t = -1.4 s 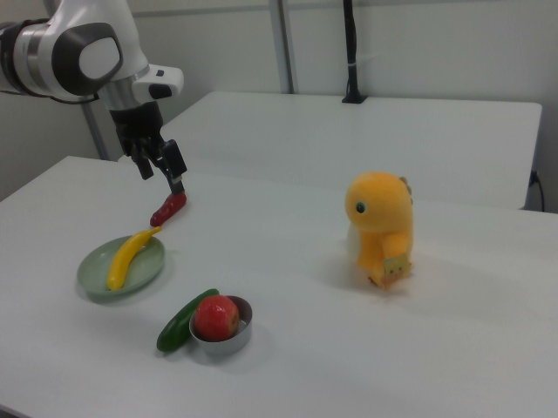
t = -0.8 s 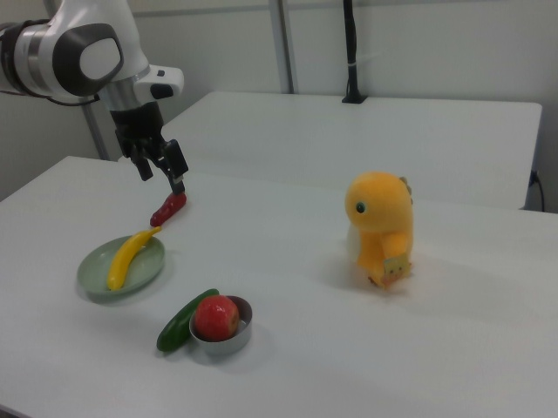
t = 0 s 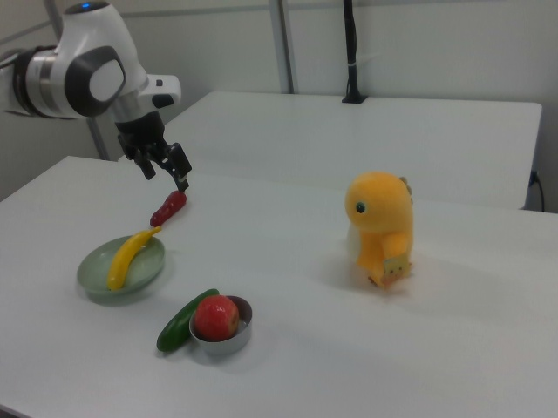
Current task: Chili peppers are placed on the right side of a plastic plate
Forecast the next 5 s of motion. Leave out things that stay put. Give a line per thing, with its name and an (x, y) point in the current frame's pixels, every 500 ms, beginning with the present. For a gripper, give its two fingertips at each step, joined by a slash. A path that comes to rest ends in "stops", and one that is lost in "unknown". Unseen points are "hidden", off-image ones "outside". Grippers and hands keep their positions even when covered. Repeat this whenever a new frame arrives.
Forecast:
red chili pepper: (169, 208) (169, 208) (169, 208) (169, 208) (169, 208) (169, 208) (164, 206) (159, 204) (153, 201) (153, 220) (153, 242)
gripper: (185, 189)/(155, 178) (186, 189)/(157, 177) (178, 189)/(151, 174) (172, 203)/(145, 190) (177, 212)/(151, 200) (176, 216)/(150, 206) (169, 215)/(161, 212) (171, 205)/(162, 202) (157, 206)/(148, 204) (150, 236)/(141, 234) (146, 262)/(137, 259)

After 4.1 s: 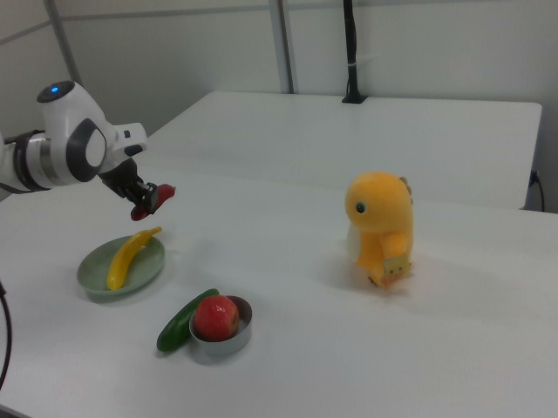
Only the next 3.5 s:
red chili pepper: (153, 201) (153, 223) (153, 244) (153, 263) (153, 274) (154, 284) stops
gripper: (155, 210)/(146, 208) (150, 238)/(141, 236) (147, 263)/(138, 261) (153, 270)/(144, 267) (164, 269)/(135, 262) (168, 241)/(138, 235) (182, 180)/(149, 170) unknown

